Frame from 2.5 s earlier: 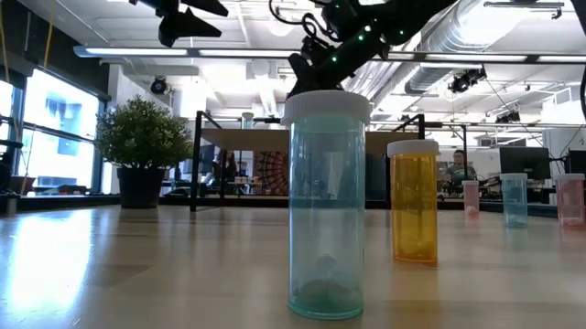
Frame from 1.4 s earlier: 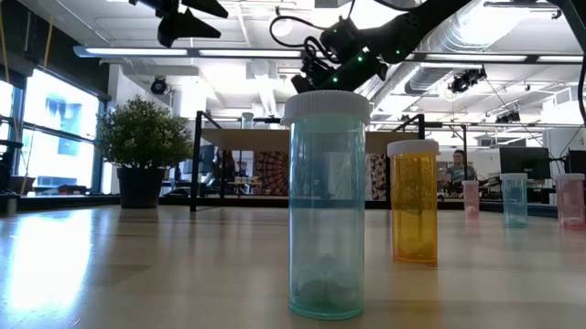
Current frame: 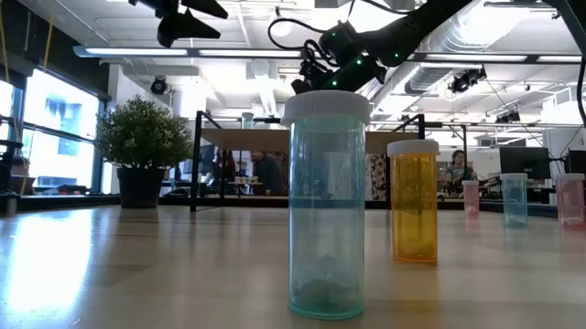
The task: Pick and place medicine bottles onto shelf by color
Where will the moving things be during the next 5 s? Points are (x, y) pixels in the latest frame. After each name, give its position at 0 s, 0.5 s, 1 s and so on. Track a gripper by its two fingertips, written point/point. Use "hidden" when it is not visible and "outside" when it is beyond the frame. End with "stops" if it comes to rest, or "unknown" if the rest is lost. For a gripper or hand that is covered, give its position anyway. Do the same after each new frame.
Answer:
robot's left gripper: (219, 34)/(227, 18) (219, 34)/(227, 18) (219, 34)/(227, 18) (220, 34)/(226, 18) (216, 32)/(220, 12) (192, 9)/outside outside outside outside outside outside
robot's right gripper: (284, 124)/(292, 126) (287, 122)/(294, 124) (288, 115)/(297, 118) (288, 108)/(298, 112) (307, 53)/(317, 62) (331, 11)/(340, 29) (360, 31)/(374, 51) (412, 24)/(430, 49) outside outside outside

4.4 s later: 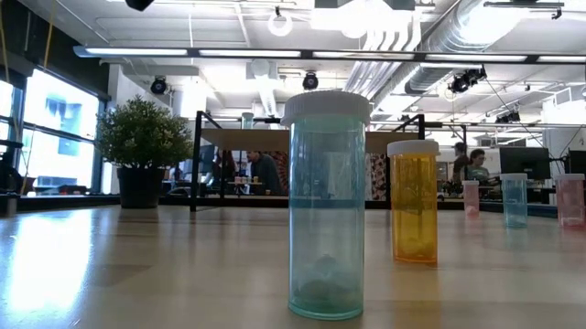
pink pill bottle: hidden hidden hidden hidden hidden hidden hidden hidden hidden (477, 60) (417, 44)
robot's left gripper: outside outside outside outside outside outside outside outside outside outside (206, 3)/outside
robot's right gripper: outside outside (512, 20)/(541, 30) (573, 78)/outside outside outside outside outside outside (528, 89)/(546, 99) (394, 33)/(405, 44)

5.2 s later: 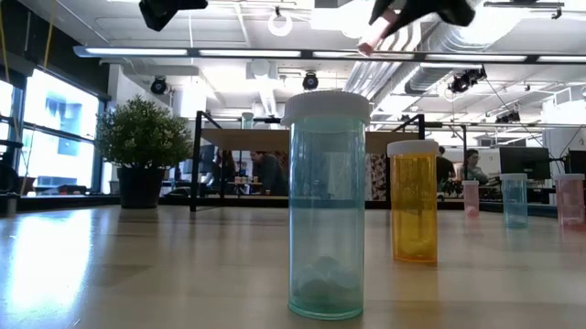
pink pill bottle: (377, 33) (359, 39) (345, 66) hidden hidden hidden hidden hidden hidden hidden hidden
robot's left gripper: (208, 7)/outside (211, 15)/outside (210, 18)/outside stops
robot's right gripper: (369, 27)/(379, 37) (351, 34)/(357, 41) (341, 65)/(346, 69) (333, 99)/(335, 101) (330, 120)/(332, 121) (332, 123)/(333, 124) (333, 124)/(335, 125) (332, 124)/(335, 125) (329, 123)/(331, 124) stops

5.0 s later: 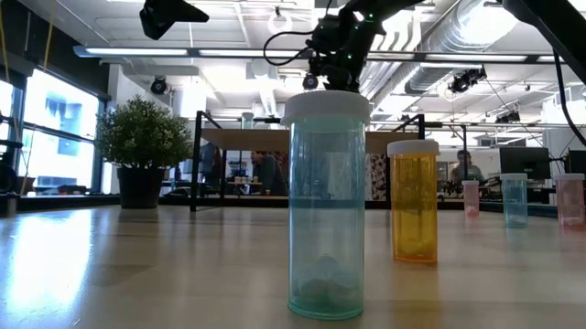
robot's left gripper: (208, 20)/outside (208, 20)/outside (209, 24)/outside (218, 23)/(225, 5) (219, 26)/(225, 11) (222, 37)/(231, 24) (226, 40)/(236, 27) stops
robot's right gripper: (327, 120)/(330, 122) (323, 119)/(327, 120) (325, 73)/(329, 76) (355, 59)/(363, 63) (365, 82)/(374, 88) (362, 92)/(375, 99) (360, 109)/(369, 113) (357, 114)/(364, 119) (358, 123)/(363, 127) (358, 124)/(362, 126) (366, 124)/(369, 126)

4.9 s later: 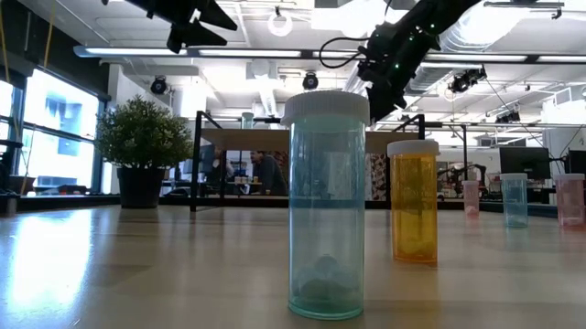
robot's left gripper: (226, 40)/(235, 28) (226, 40)/(235, 28) (226, 41)/(235, 28) (226, 41)/(235, 28) (226, 41)/(235, 28) (229, 40)/(236, 26) (225, 46)/(227, 28) (224, 36)/(222, 11) (219, 16)/outside outside outside
robot's right gripper: (363, 125)/(367, 127) (367, 124)/(370, 126) (371, 127)/(375, 129) (369, 126)/(375, 129) (363, 116)/(370, 120) (359, 77)/(368, 85) (357, 73)/(367, 87) (382, 59)/(396, 76) (391, 46)/(403, 63) (383, 42)/(396, 59) (350, 15)/(364, 37)

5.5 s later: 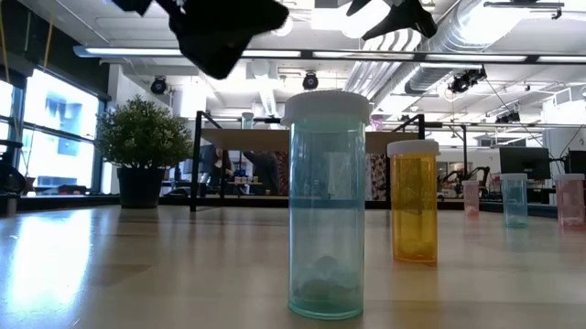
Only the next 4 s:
teal pill bottle: (326, 205) (326, 205) (326, 205) (327, 204) (332, 177) (346, 97) (353, 29) (314, 41) (275, 52)
robot's left gripper: (292, 42)/outside (318, 133)/(267, 70) (358, 187)/(326, 150) (380, 216)/(366, 194) (381, 209)/(375, 197) (385, 185)/(379, 164) (391, 41)/(391, 5) outside (284, 37)/(288, 30)
robot's right gripper: (347, 18)/(362, 39) (348, 18)/(362, 39) (348, 18)/(362, 39) (349, 19)/(363, 40) (349, 19)/(363, 40) (349, 20)/(364, 41) (349, 19)/(363, 40) outside/(367, 5) outside

